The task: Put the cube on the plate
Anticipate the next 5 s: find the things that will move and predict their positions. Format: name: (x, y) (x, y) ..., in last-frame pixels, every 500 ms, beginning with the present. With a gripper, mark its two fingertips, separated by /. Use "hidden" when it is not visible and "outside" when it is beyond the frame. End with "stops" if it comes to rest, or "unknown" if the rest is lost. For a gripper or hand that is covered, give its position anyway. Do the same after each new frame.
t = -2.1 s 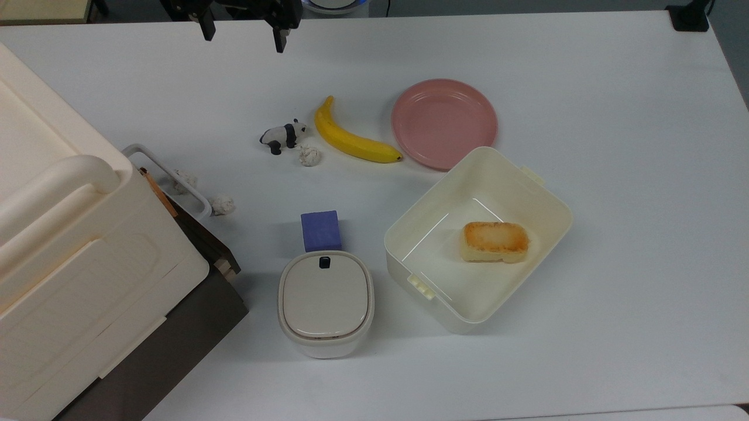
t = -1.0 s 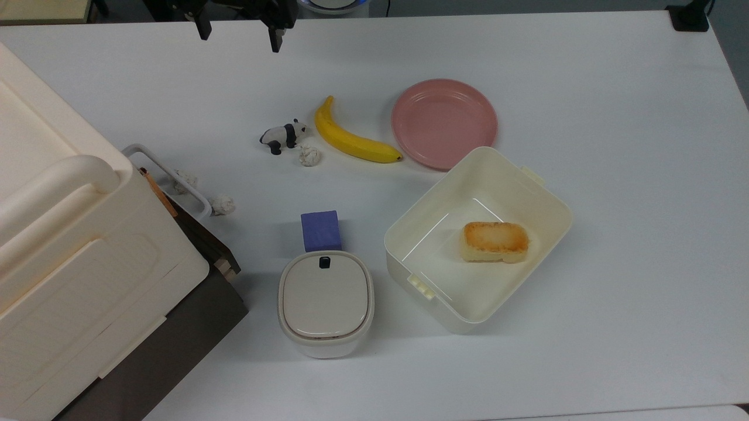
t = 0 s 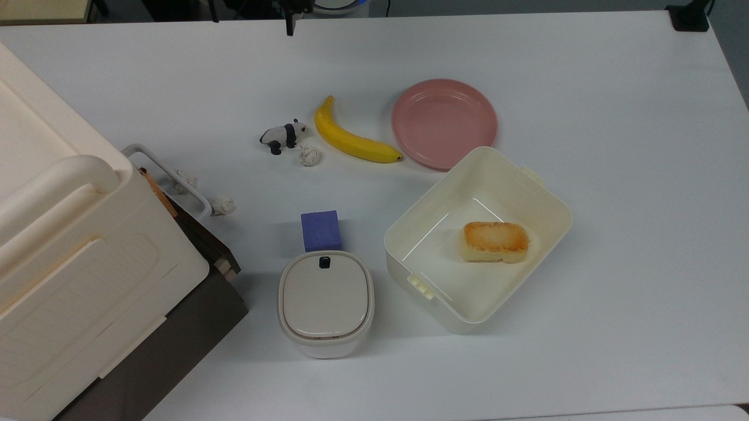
black two-finger gripper: (215, 21)/(290, 35) (228, 22)/(302, 30) (232, 13)/(307, 18) (244, 30)/(318, 33) (269, 78)/(335, 75) (276, 140)/(338, 142) (280, 184)/(339, 192) (288, 203)/(344, 214) (300, 211)/(355, 221) (295, 222)/(347, 236) (293, 226)/(336, 238)

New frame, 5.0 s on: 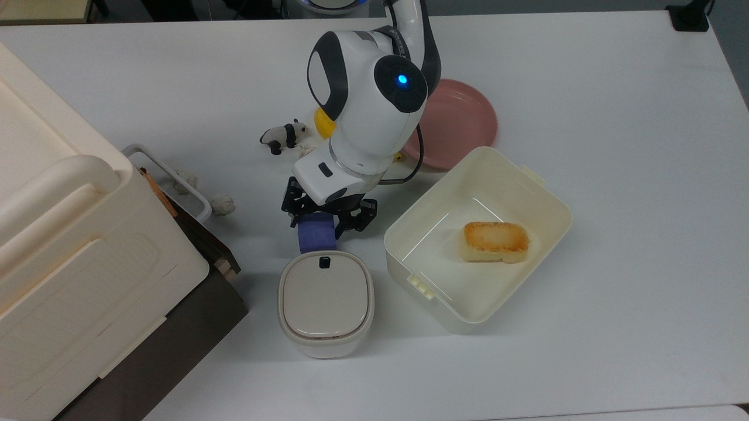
blue cube: (317, 235) (313, 234) (335, 207) (389, 155) (425, 116) (445, 101) stops
black two-finger gripper: (293, 226)/(336, 239) (296, 226)/(332, 237) (318, 196)/(353, 207) (373, 146)/(408, 153) (409, 108)/(446, 111) (424, 89)/(466, 92) (420, 85)/(464, 95) (360, 44)/(419, 67) outside outside outside

